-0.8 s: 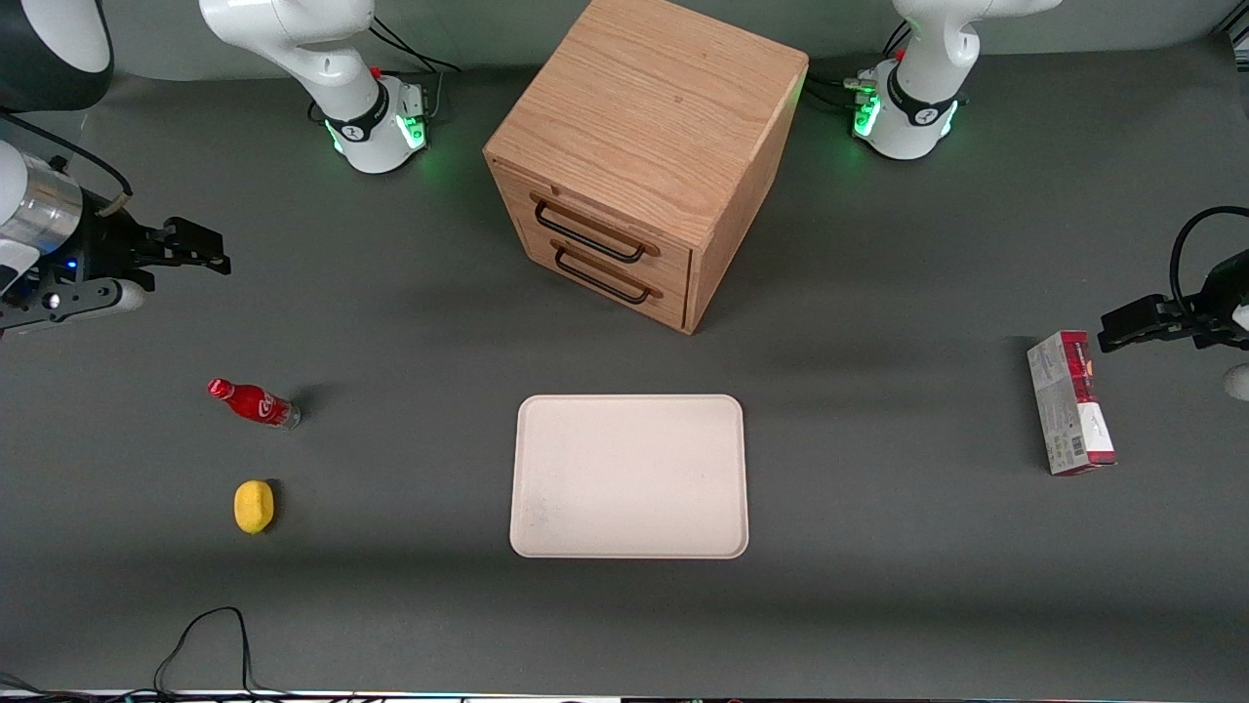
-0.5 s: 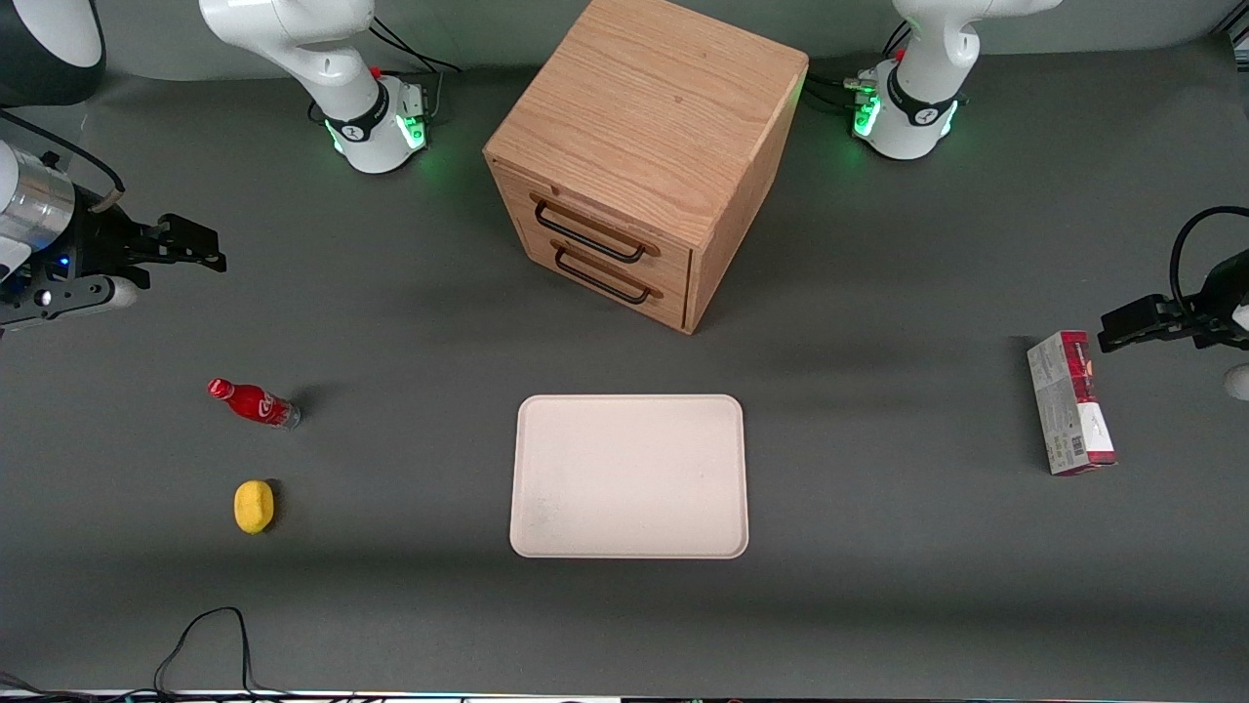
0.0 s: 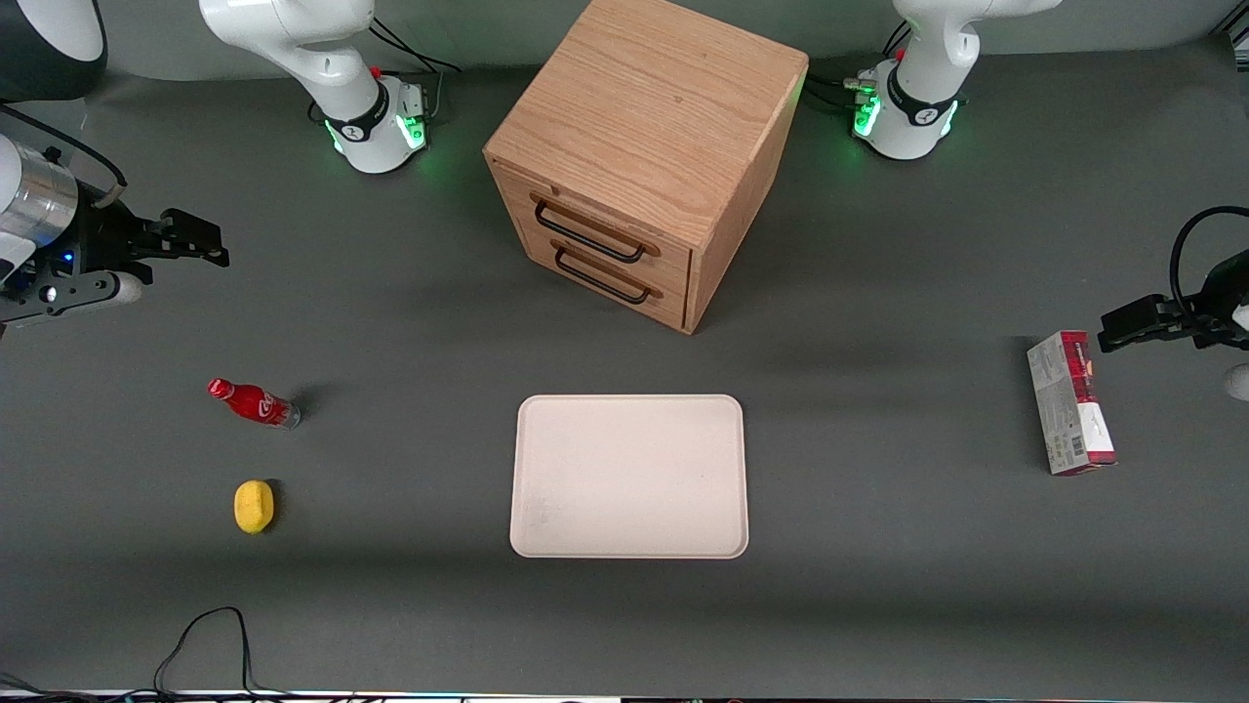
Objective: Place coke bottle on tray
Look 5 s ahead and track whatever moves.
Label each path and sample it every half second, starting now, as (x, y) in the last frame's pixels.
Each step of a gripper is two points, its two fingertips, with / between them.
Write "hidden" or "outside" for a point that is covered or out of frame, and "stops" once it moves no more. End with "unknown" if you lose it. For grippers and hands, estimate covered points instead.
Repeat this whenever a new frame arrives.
red coke bottle: (256, 404) (256, 404) (256, 404) (256, 404) (256, 404) (256, 404) (256, 404) (256, 404) (256, 404) (253, 402) (218, 370)
gripper: (154, 276)/(224, 260) (150, 271)/(220, 256) (19, 251)/(92, 237) (30, 255)/(104, 239) (106, 324)/(171, 309) (171, 369)/(230, 355) (191, 386)/(247, 374) (191, 390)/(247, 377) (209, 392)/(244, 384) (219, 391)/(237, 387) (154, 349)/(175, 344)

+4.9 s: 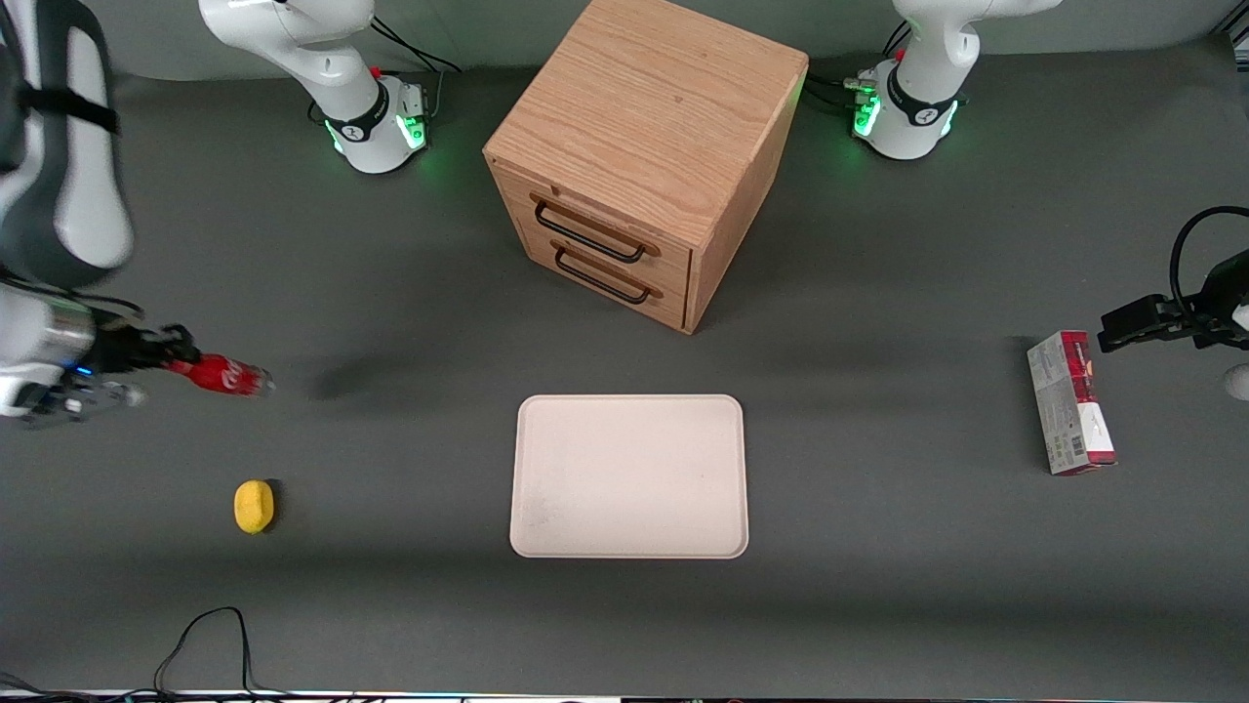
red coke bottle: (221, 375) (204, 345) (211, 332) (354, 411) (498, 490) (516, 514) (525, 517) stops
gripper: (174, 361)/(194, 356) (80, 292)/(105, 285) (161, 312)/(186, 308) (369, 394)/(392, 397) (468, 468)/(487, 474) (496, 492)/(514, 498) (501, 493)/(520, 499) (486, 485)/(539, 502) (467, 469)/(525, 487) (326, 401)/(391, 404) (205, 293)/(272, 286)

